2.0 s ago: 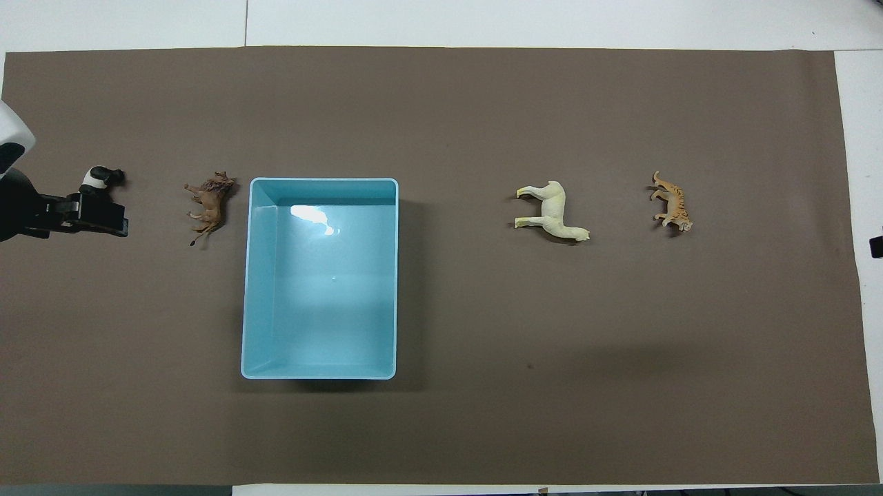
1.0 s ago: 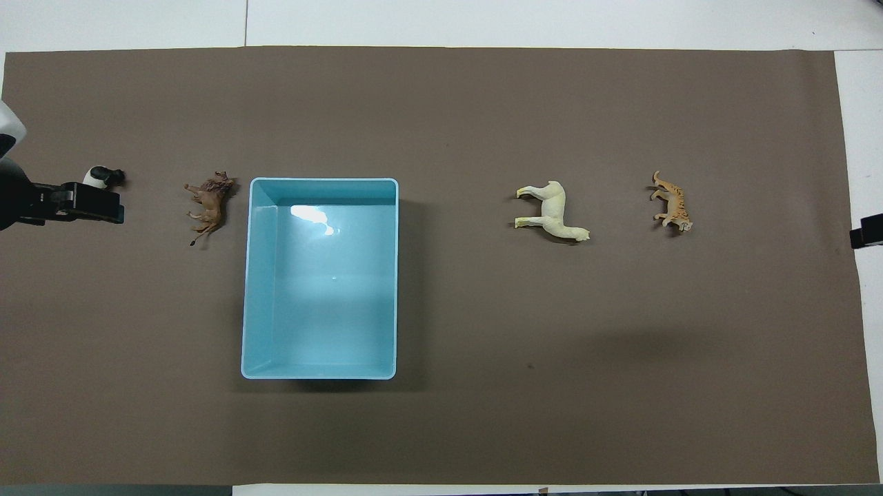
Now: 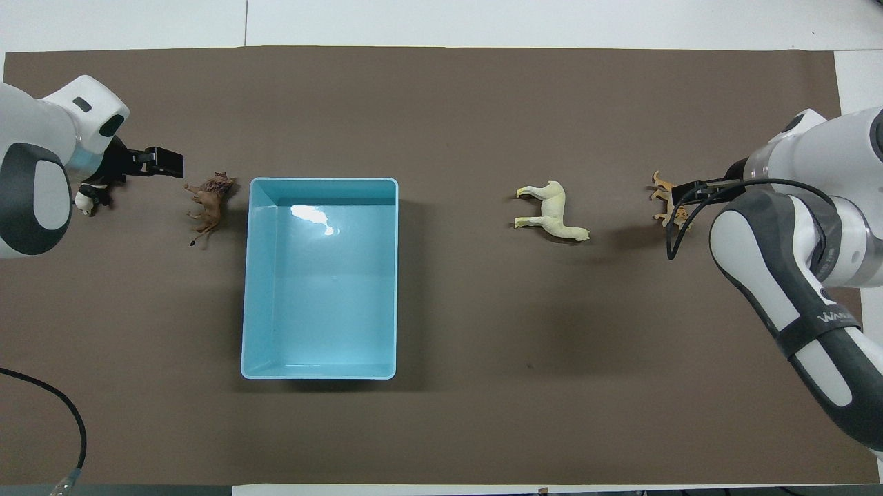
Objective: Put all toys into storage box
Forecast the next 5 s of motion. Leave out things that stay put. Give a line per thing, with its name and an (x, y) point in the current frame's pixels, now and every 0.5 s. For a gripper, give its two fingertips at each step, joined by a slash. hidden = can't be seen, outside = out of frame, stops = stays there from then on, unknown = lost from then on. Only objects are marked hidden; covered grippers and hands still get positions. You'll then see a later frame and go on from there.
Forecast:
brown toy lion: (210, 205) (210, 205) (210, 205) (206, 203) (191, 192) (163, 173) (285, 235) (305, 280) stops
orange toy tiger: (672, 204) (672, 204) (672, 204) (673, 203) (679, 199) (708, 185) (768, 188) (744, 205) (515, 232) (363, 239) (328, 241)
robot's left gripper: (176, 169)/(121, 174) (208, 196)/(158, 198) (226, 202)/(179, 204) (235, 210)/(199, 211) (202, 200)/(185, 201) (174, 177)/(154, 181) (298, 244)/(278, 248) (312, 254)/(261, 263) (159, 192)/(98, 195) (108, 159)/(52, 157) (109, 158)/(55, 155)
robot's right gripper: (731, 195)/(678, 199) (708, 195)/(660, 198) (700, 197)/(653, 201) (693, 200)/(653, 204) (682, 200)/(665, 201) (714, 177)/(694, 178) (786, 188)/(762, 190) (764, 201)/(738, 200) (559, 220)/(533, 214) (374, 245)/(351, 240) (348, 247)/(314, 237)

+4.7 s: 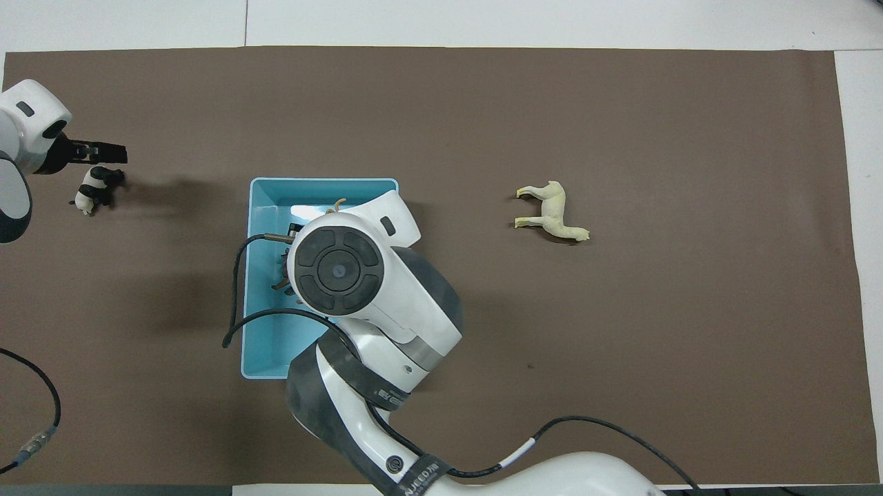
black and white toy panda: (97, 189) (97, 189) (97, 189) (101, 187) (93, 171) (181, 200) (270, 243) (314, 274) stops
cream toy llama: (550, 212) hidden hidden (550, 212) (550, 212) (550, 212) (554, 212) (564, 208) (526, 204) (426, 208) (390, 213)
robot's left gripper: (119, 155)/(67, 154) (107, 162)/(53, 160) (120, 177)/(69, 175) (120, 183)/(86, 182) (106, 166)/(80, 167) (167, 172)/(139, 180) (294, 233)/(269, 245) (319, 257)/(284, 277) (278, 221)/(227, 246) (165, 223)/(101, 236) (127, 242)/(56, 246)
robot's right gripper: (352, 241)/(330, 236) (364, 248)/(316, 232) (495, 183)/(436, 162) (570, 187)/(520, 172) (579, 199)/(531, 191) (584, 203)/(536, 200) (583, 204)/(536, 205) (574, 205)/(552, 206) (585, 181)/(557, 181) (419, 193)/(388, 185) (316, 225)/(289, 218)

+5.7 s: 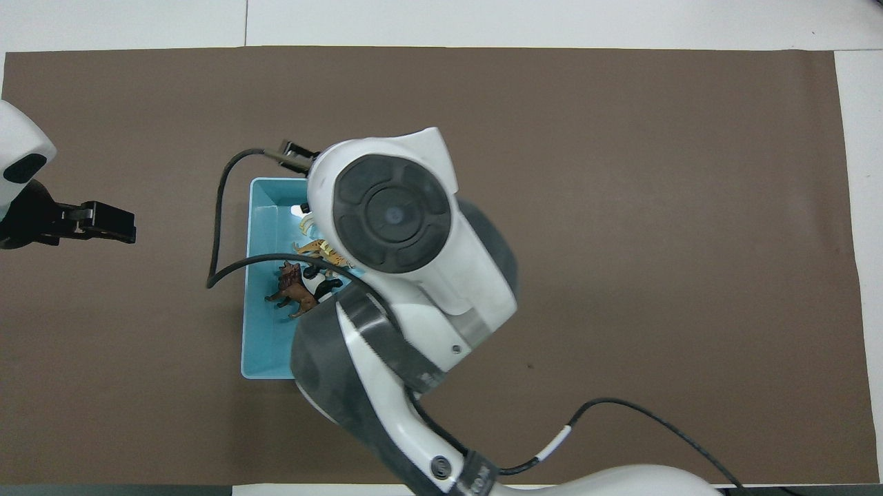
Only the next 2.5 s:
robot's left gripper: (127, 234)/(55, 236) (125, 222)/(52, 224) stops
robot's right gripper: (370, 192)/(306, 162) (646, 95)/(576, 83) (811, 142)/(743, 141) outside/(870, 212) outside outside/(877, 240)

